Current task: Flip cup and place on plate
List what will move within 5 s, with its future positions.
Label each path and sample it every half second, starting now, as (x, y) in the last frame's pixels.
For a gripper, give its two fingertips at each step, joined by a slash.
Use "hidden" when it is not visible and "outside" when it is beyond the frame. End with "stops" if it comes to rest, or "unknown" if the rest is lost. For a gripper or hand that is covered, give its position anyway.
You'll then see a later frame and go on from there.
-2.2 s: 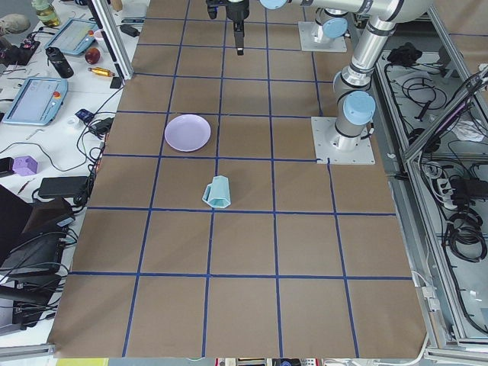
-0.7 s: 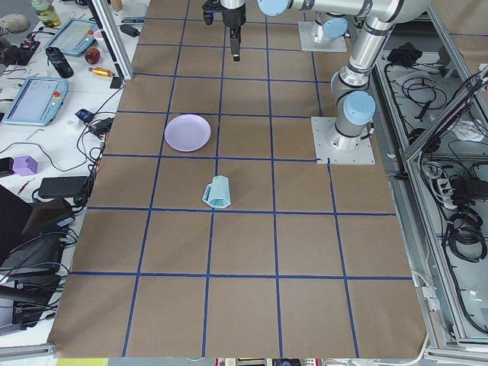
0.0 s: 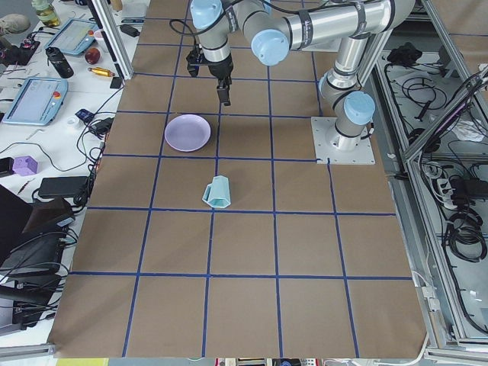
black robot gripper: (227, 106)/(223, 102) (223, 139)/(215, 138) (216, 169)/(209, 169) (213, 194)/(206, 193) (217, 211)/(209, 208) (217, 216)/(210, 213) (216, 212)/(209, 211) (216, 207)/(210, 206) (214, 204)/(210, 203) (211, 197)/(208, 196) (205, 176)/(202, 175)

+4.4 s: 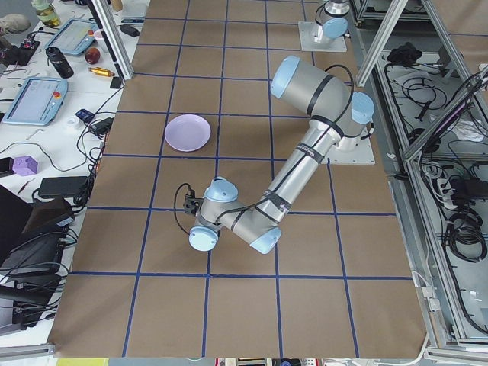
light blue faceted cup: (217, 192) hidden hidden hidden hidden (212, 110) (202, 111) (195, 115) (189, 120) (188, 125) (189, 127)
black robot gripper: (213, 202)/(210, 201) (207, 181)/(204, 180) (200, 160)/(198, 159) (203, 141)/(201, 140) (211, 123)/(208, 122) (213, 110)/(211, 111) (204, 110)/(202, 111) (197, 113)/(194, 114) (190, 119)/(188, 119) (190, 123)/(188, 123) (192, 124)/(188, 125)

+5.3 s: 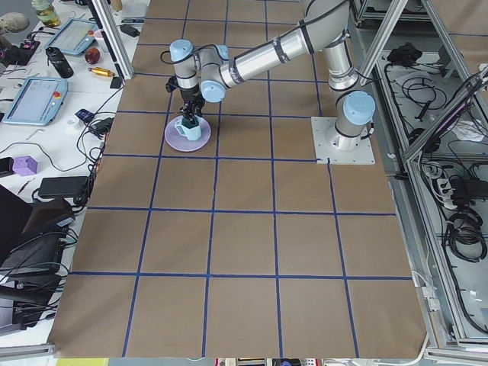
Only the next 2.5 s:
black robot gripper: (193, 123)/(188, 123) (202, 106)/(197, 104) (211, 90)/(206, 86) (219, 78)/(214, 73) (225, 68)/(223, 63) (232, 58)/(231, 54)

